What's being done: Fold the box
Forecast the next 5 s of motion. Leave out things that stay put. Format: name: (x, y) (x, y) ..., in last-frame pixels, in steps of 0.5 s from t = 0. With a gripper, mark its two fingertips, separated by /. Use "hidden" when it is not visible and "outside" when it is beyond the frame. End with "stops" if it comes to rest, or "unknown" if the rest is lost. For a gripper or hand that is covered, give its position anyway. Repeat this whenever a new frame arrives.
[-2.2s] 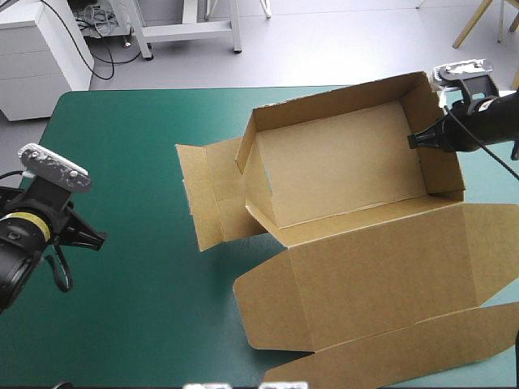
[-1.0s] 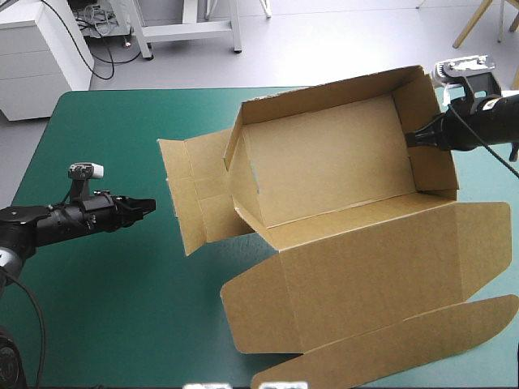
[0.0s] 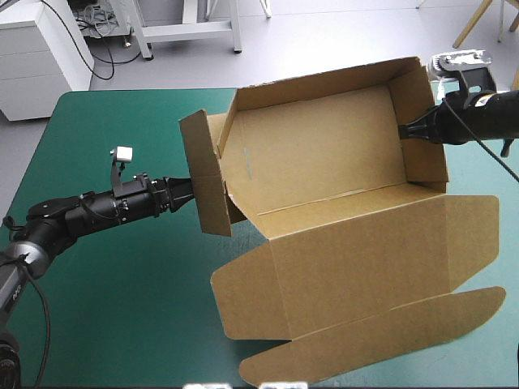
brown cardboard box: (337, 219) (325, 210) (321, 201) (318, 192) (315, 186) (308, 213) (300, 255) (296, 270) (290, 272) stops
left gripper: (212, 187)/(210, 182) (217, 168)/(216, 161) (227, 162)/(226, 148) (237, 156)/(236, 136) (245, 151)/(241, 126) (238, 158)/(228, 142) (233, 184)/(222, 179) (231, 197)/(224, 192) (228, 193)/(231, 177) (179, 189)/(177, 163) (133, 278)/(126, 246)
right gripper: (411, 134)/(419, 130) (380, 129)/(389, 126) (380, 123)/(390, 120) (380, 117)/(391, 115) (381, 114)/(391, 112) (371, 133)/(381, 131) (356, 166)/(365, 164) (348, 182)/(354, 176) (341, 178)/(340, 162) (358, 171)/(352, 145) (353, 171)/(347, 148)

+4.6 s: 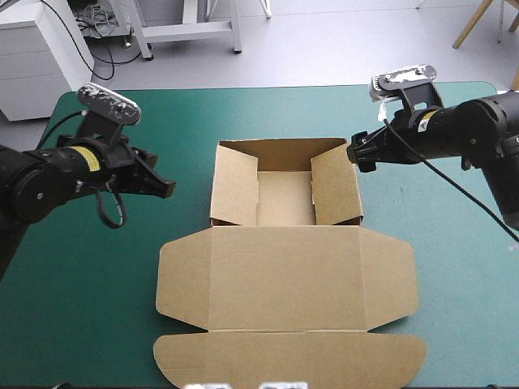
brown cardboard box: (288, 272) (288, 272) (286, 272) (285, 272) (286, 271) (290, 271) (290, 271) (291, 271) (307, 272) (394, 237) (445, 236)
left gripper: (158, 189)/(152, 160) (124, 308)/(117, 274) (115, 337)/(107, 302) (112, 342)/(105, 307) (114, 340)/(106, 304) (114, 340)/(106, 304) (115, 341)/(108, 305) (114, 346)/(108, 310) stops
right gripper: (367, 169)/(359, 141) (349, 171)/(343, 150) (342, 183)/(345, 173) (339, 189)/(348, 186) (338, 186)/(347, 182) (341, 162)/(336, 142) (337, 169)/(334, 151) (345, 183)/(354, 180) (345, 179)/(354, 176) (450, 144)/(461, 142) outside

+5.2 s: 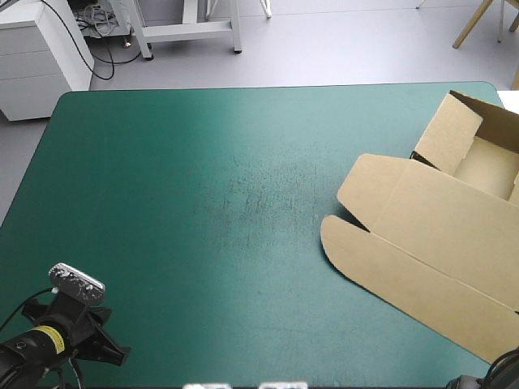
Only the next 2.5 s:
left gripper: (114, 348)/(107, 312) (113, 348)/(106, 312) (111, 347)/(104, 311) (111, 356)/(104, 316) (111, 365)/(105, 320) (111, 370)/(105, 323)
right gripper: outside outside (460, 125)/(470, 108) (447, 216)/(457, 187) (435, 306)/(444, 265) (427, 363)/(435, 314)

